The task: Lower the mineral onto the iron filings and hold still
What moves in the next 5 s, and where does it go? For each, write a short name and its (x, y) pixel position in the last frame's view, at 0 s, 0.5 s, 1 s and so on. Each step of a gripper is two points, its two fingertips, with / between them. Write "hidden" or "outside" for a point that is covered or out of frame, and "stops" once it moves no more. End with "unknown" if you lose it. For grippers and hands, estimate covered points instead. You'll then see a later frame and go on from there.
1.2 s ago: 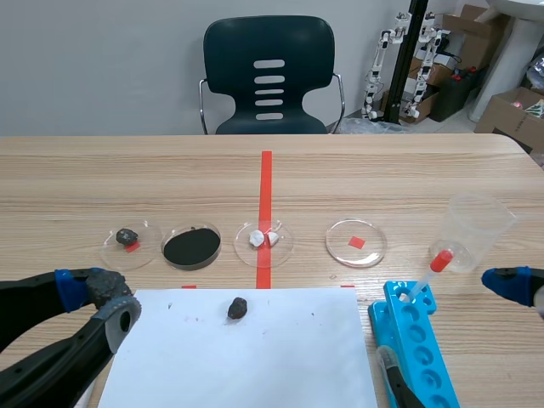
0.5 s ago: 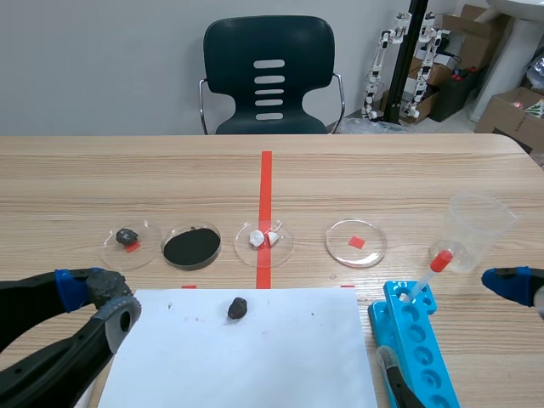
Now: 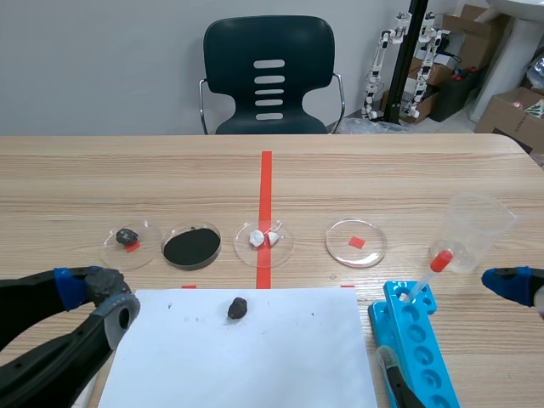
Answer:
dark gray mineral: (107, 288) (132, 267) (160, 227) hidden hidden hidden hidden hidden hidden hidden hidden
robot's left gripper: (107, 287)/(123, 302) (134, 280)/(149, 289) (145, 219)/(160, 220) (163, 221)/(176, 219) (176, 234)/(189, 232) (178, 241)/(191, 238) (184, 246)/(197, 244) (184, 246)/(197, 243) (184, 246)/(197, 243) (184, 228)/(196, 226) (164, 177)/(179, 177)

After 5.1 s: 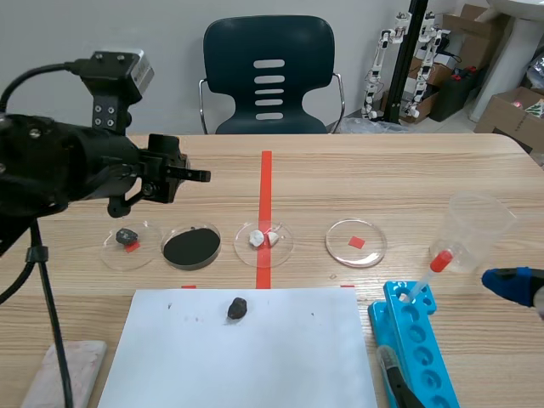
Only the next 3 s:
dark gray mineral: hidden (201, 206) (200, 266) (152, 264) (155, 278) stops
robot's left gripper: (168, 163)/(183, 164) (198, 215)/(218, 227) (205, 266)/(226, 282) (148, 262)/(167, 274) (150, 274)/(168, 286) stops

